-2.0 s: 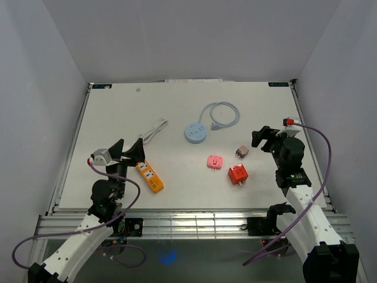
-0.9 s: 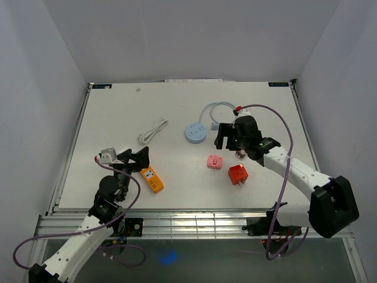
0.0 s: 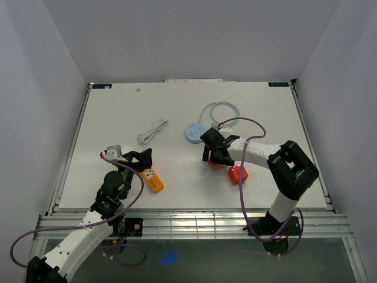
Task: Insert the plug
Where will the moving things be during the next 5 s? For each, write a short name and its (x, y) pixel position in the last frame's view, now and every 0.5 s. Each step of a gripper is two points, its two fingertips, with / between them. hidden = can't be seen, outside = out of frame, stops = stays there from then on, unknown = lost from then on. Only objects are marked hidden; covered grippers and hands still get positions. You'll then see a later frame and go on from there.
pink flat plug adapter: (214, 162) (215, 162) (205, 158) (201, 159) (199, 160) (197, 162) (197, 162) (197, 158) (192, 143) (188, 132) (189, 128)
robot's left gripper: (133, 151)/(150, 148) (137, 151)/(154, 150) (155, 145)/(170, 146) (176, 146)/(189, 146) (185, 158)/(197, 155) (194, 161)/(202, 160) (198, 161)/(200, 160) (196, 152)/(198, 152) (189, 135)/(192, 134) (185, 129)/(188, 128) (182, 126)/(185, 124)
robot's right gripper: (208, 159)/(226, 162) (208, 157)/(222, 159) (198, 157)/(209, 150) (195, 163)/(203, 152) (193, 166)/(200, 153) (192, 167)/(199, 155) (192, 168)/(199, 155) (194, 167)/(204, 151) (208, 150)/(225, 140) (214, 123)/(232, 119) (217, 135)/(234, 132)

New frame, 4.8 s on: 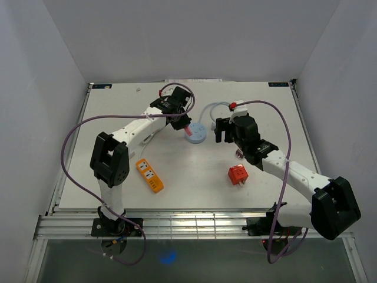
robot's left gripper: (184, 126)/(187, 125) (184, 119)/(187, 117) (186, 125)/(189, 123) (190, 121)/(193, 120) (187, 126)/(190, 124) stops
robot's right gripper: (215, 130)/(233, 126) (219, 138)/(235, 136) (220, 136)/(236, 135) (222, 135)/(238, 135) stops

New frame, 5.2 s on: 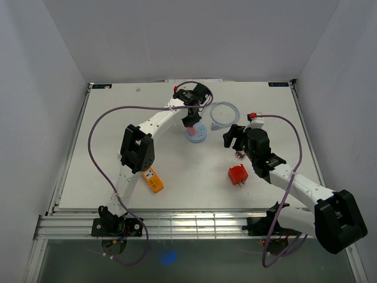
pink flat plug adapter: (191, 130) (192, 130) (193, 130) (193, 129) (193, 129) (190, 131) (187, 138) (187, 139) (187, 139) (185, 140) (182, 140)
round blue power strip: (196, 133) (197, 132) (197, 132) (198, 132) (197, 132) (194, 135) (190, 143) stops
robot's left gripper: (188, 126)/(191, 124) (189, 125)/(192, 124) (190, 125)/(193, 124) (190, 125)/(193, 123) (191, 124)/(194, 123) (188, 126)/(191, 125) (184, 133)/(188, 133) (185, 134)/(189, 133) (186, 134)/(189, 134) (183, 134)/(186, 134) (179, 135)/(182, 134)
robot's right gripper: (224, 134)/(240, 135) (224, 136)/(239, 137) (223, 129)/(235, 131) (207, 120)/(213, 122) (200, 121)/(205, 124) (199, 129)/(205, 131) (195, 140)/(201, 141) (196, 142)/(201, 143) stops

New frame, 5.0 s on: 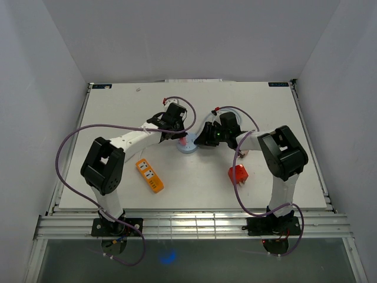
pink flat plug adapter: (183, 140) (179, 140) (177, 140) stops
robot's left gripper: (180, 134)/(183, 134) (175, 137)/(178, 136) (174, 138)/(176, 136) (173, 138)/(176, 137) (173, 136)/(176, 135) (164, 142)/(177, 139) (162, 143)/(178, 139) (160, 140)/(176, 135) (158, 142)/(172, 138) stops
robot's right gripper: (195, 143)/(198, 143) (193, 143)/(196, 143) (193, 143)/(196, 143) (193, 143)/(196, 143) (192, 142)/(196, 143) (192, 142)/(197, 142) (193, 141)/(197, 142) (200, 140)/(216, 140) (219, 139)/(237, 140) (230, 160)/(248, 161) (227, 173)/(246, 171)

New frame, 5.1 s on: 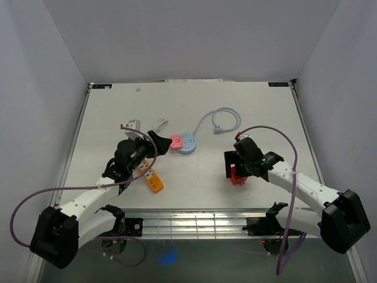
red cube plug adapter: (238, 175) (235, 173) (223, 161) (213, 152) (208, 150) (208, 150) (208, 149) (207, 143) (203, 131) (201, 135) (198, 134)
robot's left gripper: (157, 142)/(171, 139) (160, 144)/(174, 142) (176, 141)/(186, 138) (191, 140)/(202, 137) (198, 148)/(210, 145) (202, 150)/(212, 148) (205, 149)/(213, 148) (198, 140)/(208, 143) (197, 123)/(205, 135) (198, 128)/(203, 140) (195, 128)/(201, 139)
robot's right gripper: (227, 173)/(246, 171) (229, 175)/(243, 173) (216, 160)/(229, 155) (206, 155)/(218, 147) (204, 154)/(215, 146) (204, 155)/(215, 146) (205, 154)/(216, 145) (206, 153)/(222, 141) (213, 153)/(232, 145) (216, 161)/(234, 155) (217, 160)/(235, 154)

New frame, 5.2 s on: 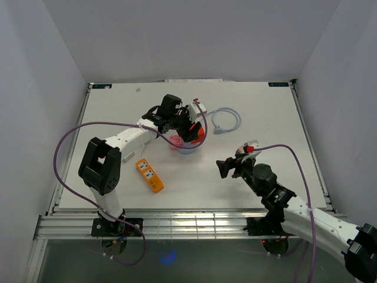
robot's right gripper: (217, 160)/(235, 154) (217, 160)/(234, 154) (217, 160)/(234, 154) (216, 161)/(234, 155) (216, 161)/(234, 155) (216, 161)/(234, 155) (216, 162)/(234, 156) (216, 162)/(234, 156) (216, 157)/(226, 153) (206, 131)/(207, 131) (196, 131)/(197, 131)

